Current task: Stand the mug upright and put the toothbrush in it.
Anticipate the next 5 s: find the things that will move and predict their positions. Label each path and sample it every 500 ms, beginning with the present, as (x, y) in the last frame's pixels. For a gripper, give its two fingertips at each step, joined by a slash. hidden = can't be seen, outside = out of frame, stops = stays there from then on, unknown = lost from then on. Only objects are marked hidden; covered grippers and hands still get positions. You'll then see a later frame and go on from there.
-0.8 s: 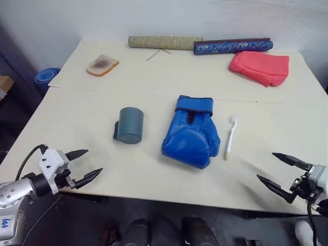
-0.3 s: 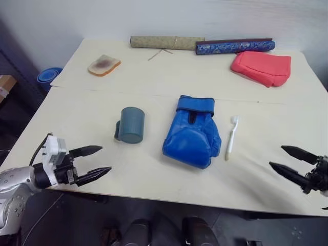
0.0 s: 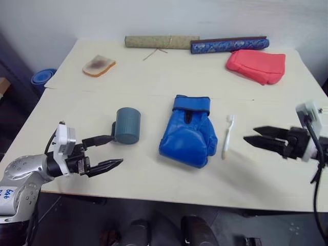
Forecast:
blue boxing glove: (188, 133) (192, 133) (191, 129) (251, 128) (308, 130) (312, 134) (315, 138) (315, 139) (316, 140) (319, 144) (322, 148)
teal mug: (127, 126) (130, 125) (130, 125) (128, 126) (126, 127) (126, 127) (129, 126) (130, 125) (132, 126) (138, 126) (154, 118)
white toothbrush: (228, 136) (232, 137) (232, 137) (229, 136) (228, 134) (228, 134) (230, 136) (231, 137) (233, 137) (236, 138) (239, 139)
left gripper: (115, 137)/(124, 160) (117, 137)/(126, 160) (117, 137)/(126, 160) (117, 135)/(127, 158) (120, 133)/(129, 156) (117, 135)/(126, 156) (75, 145)/(90, 155) (75, 131)/(84, 133) (103, 120)/(104, 123) (122, 123)/(122, 127) (145, 115)/(144, 120)
right gripper: (253, 129)/(243, 138) (210, 124)/(208, 126) (207, 122)/(206, 124) outside outside outside (249, 115)/(240, 138) (222, 134)/(217, 163) (220, 136)/(215, 165) (217, 132)/(210, 161) (216, 130)/(208, 159)

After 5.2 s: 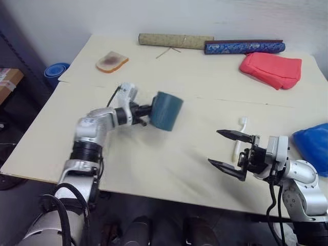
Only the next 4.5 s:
blue boxing glove: (323, 149) (320, 145) (320, 145) (321, 146) (320, 142) (317, 140) (317, 140) hidden hidden (317, 140)
teal mug: (166, 111) (191, 126) (184, 129) (184, 129) (182, 129) stops
white toothbrush: (240, 139) (237, 138) (237, 138) (237, 138) (234, 137) (230, 136) (230, 135) (231, 134) (221, 110) (184, 80)
left gripper: (156, 107)/(155, 111) (184, 106)/(184, 112) (162, 104)/(169, 122) (131, 122)/(135, 146) (134, 125)/(137, 152) (136, 130)/(142, 157) (136, 133)/(143, 161) (137, 135)/(143, 162) (135, 130)/(142, 155) (135, 118)/(144, 141)
right gripper: (216, 131)/(208, 159) (233, 123)/(218, 149) (242, 124)/(225, 148) (267, 133)/(246, 149) (244, 141)/(238, 145) (233, 132)/(231, 133) (232, 125)/(229, 127) (229, 131)/(227, 134) (219, 109)/(217, 110) (184, 87)/(179, 91)

